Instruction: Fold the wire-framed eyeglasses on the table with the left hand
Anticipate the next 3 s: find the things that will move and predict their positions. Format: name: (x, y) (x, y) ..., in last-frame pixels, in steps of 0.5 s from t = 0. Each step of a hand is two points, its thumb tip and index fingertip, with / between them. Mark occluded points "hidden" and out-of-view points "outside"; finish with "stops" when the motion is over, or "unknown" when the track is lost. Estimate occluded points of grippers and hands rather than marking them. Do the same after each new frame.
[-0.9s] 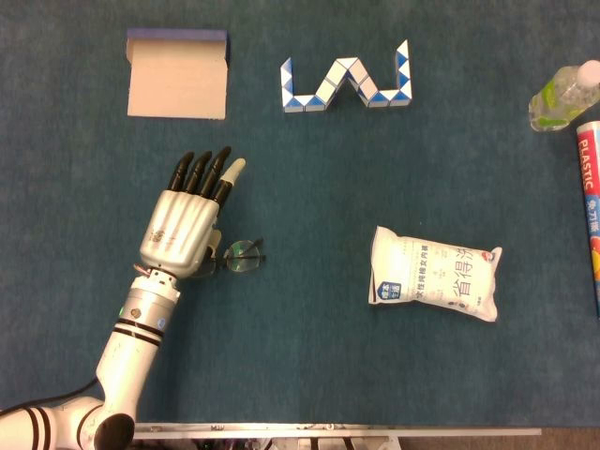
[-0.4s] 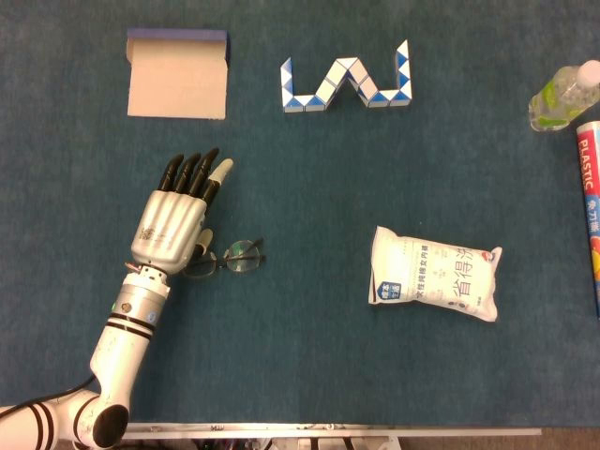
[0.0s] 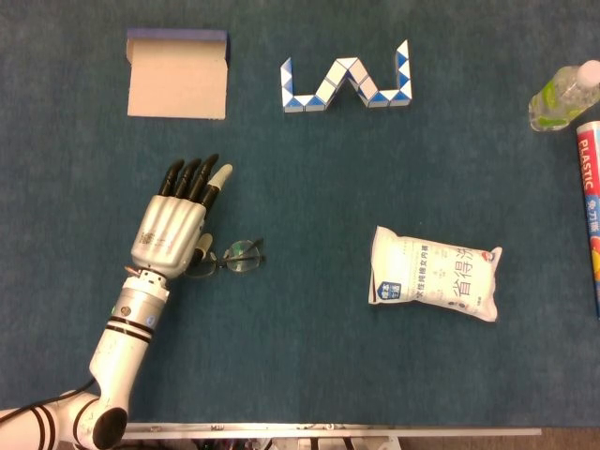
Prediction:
left robot hand: (207, 235)/(229, 167) (198, 230)/(220, 157) (184, 238)/(203, 166) (175, 245)/(191, 174) (171, 252)/(187, 182) (147, 243)/(172, 172) (77, 264)/(122, 186)

